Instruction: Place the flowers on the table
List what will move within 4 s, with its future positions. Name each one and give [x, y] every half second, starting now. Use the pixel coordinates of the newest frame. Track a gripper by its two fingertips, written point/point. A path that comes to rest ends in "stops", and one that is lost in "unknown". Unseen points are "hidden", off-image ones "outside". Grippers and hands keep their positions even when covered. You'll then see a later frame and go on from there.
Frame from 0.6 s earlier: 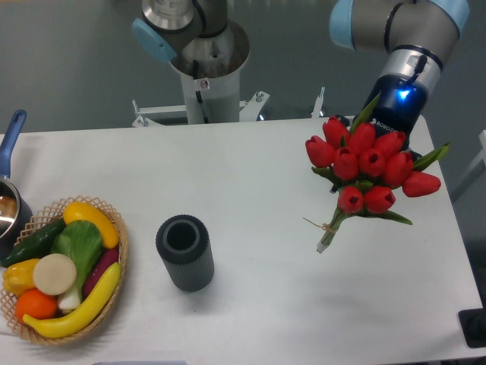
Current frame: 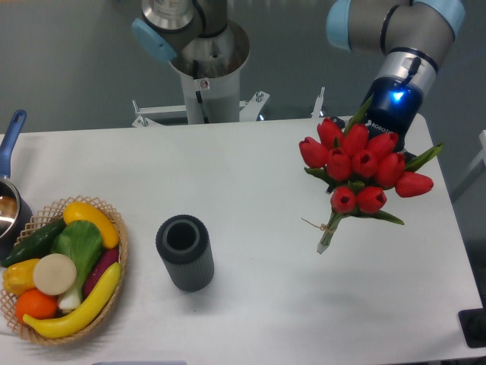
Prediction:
red tulip bouquet: [361, 174] [362, 180] [354, 195] [335, 211] [305, 257] [285, 268] [281, 263] stops
gripper: [356, 204]/[330, 190] [360, 207]/[333, 195] [364, 211]/[338, 203] [354, 219]/[330, 212] [331, 232]/[311, 223] [312, 255]/[295, 245] [334, 262]/[295, 240] [410, 229]/[367, 208] [424, 175]/[384, 152]

